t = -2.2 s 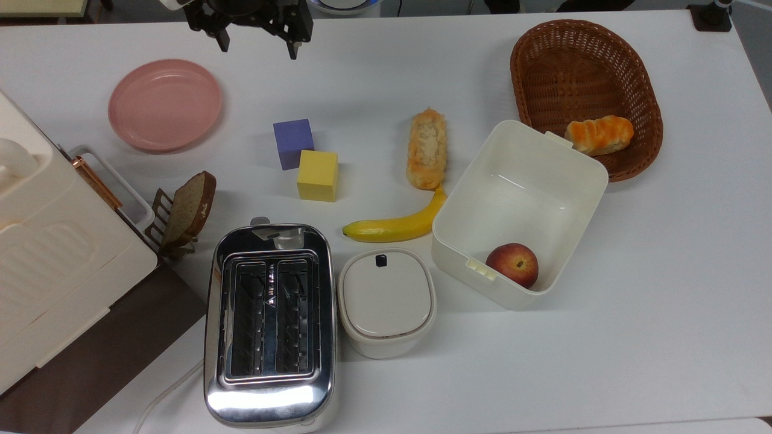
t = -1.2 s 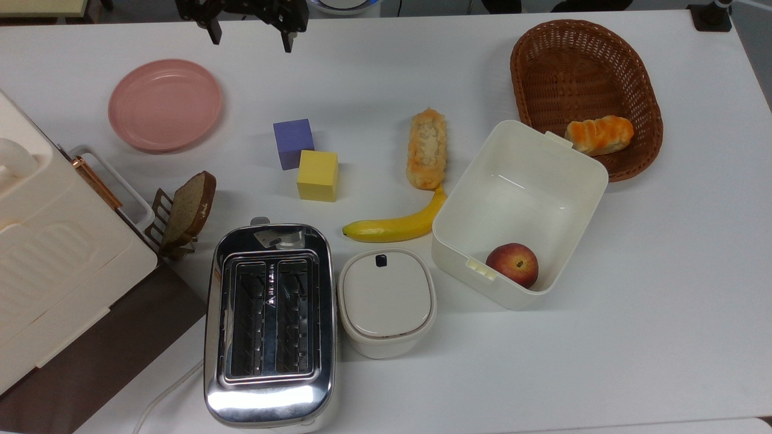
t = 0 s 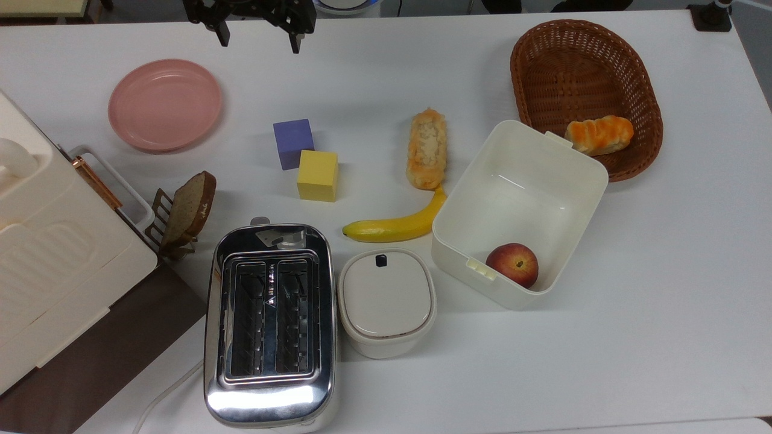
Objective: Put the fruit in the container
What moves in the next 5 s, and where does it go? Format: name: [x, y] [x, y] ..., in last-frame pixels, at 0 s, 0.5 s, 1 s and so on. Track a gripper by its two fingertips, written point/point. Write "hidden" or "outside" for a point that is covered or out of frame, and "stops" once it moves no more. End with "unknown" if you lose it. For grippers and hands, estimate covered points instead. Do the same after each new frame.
red apple: [511, 266] [511, 266] [511, 266] [511, 266] [511, 266] [511, 266] [511, 266] [511, 266] [512, 266] [527, 269] [532, 271]
gripper: [231, 41]/[295, 48] [232, 42]/[296, 49] [257, 59]/[320, 63] [267, 67]/[329, 70] [267, 67]/[329, 70] [273, 75]/[324, 105] [296, 76]/[335, 115] [355, 131]/[392, 170] [378, 176]/[410, 215] [401, 201]/[431, 239] [402, 211]/[432, 249]

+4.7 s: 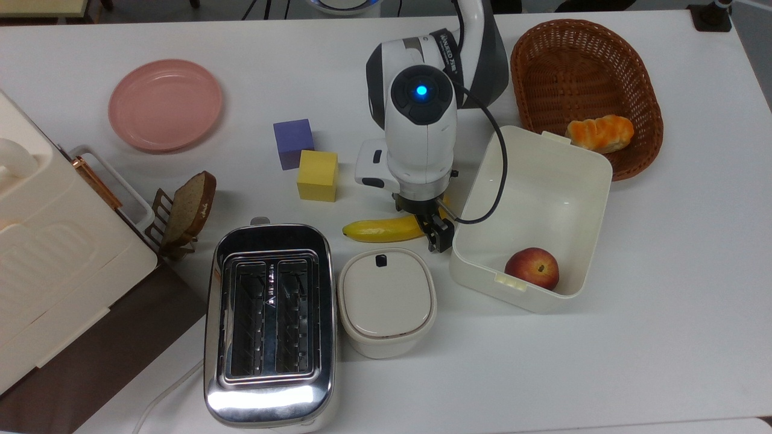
yellow banana: [403, 224] [403, 224] [389, 232] [414, 206] [470, 180] [506, 220] [509, 226] stops
gripper: [405, 209]/[435, 246] [402, 213]/[430, 248] [395, 229]/[406, 243] [382, 203]/[395, 216] [480, 173]/[497, 184] [500, 170]/[544, 200] [483, 183]/[531, 216] [480, 190]/[528, 221] [454, 209]/[501, 241] [435, 214]/[483, 245] [431, 223]/[480, 248]

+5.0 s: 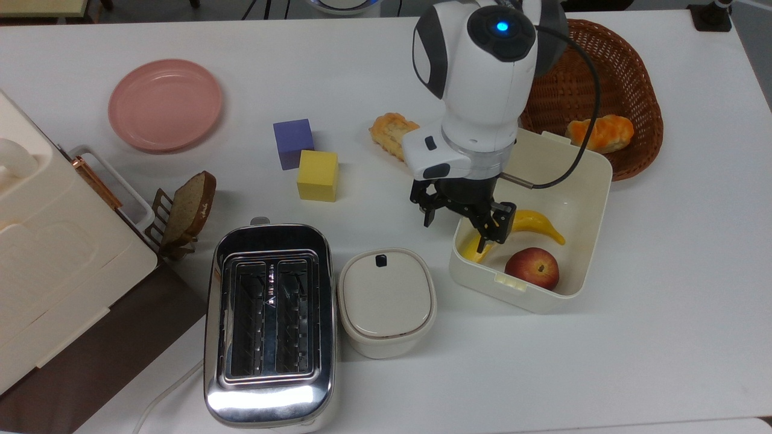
yellow banana: [509, 227] [502, 228] [499, 235] [500, 245] [498, 245] [502, 235] [500, 217] stops
white plastic container: [531, 218] [522, 220] [516, 227] [515, 237] [515, 237] [516, 225] [519, 215] stops
red apple: [532, 271] [519, 273] [506, 280] [495, 292] [492, 293] [506, 282] [519, 251] [522, 235] stops
gripper: [431, 223]/[480, 248] [430, 238]/[449, 249] [429, 237]/[431, 239] [427, 230]/[431, 233] [417, 212]/[455, 240] [430, 224]/[446, 233] [439, 227]/[440, 228] [442, 226]/[444, 227] [441, 225]/[444, 227] [422, 211]/[465, 234] [414, 178]/[464, 205]

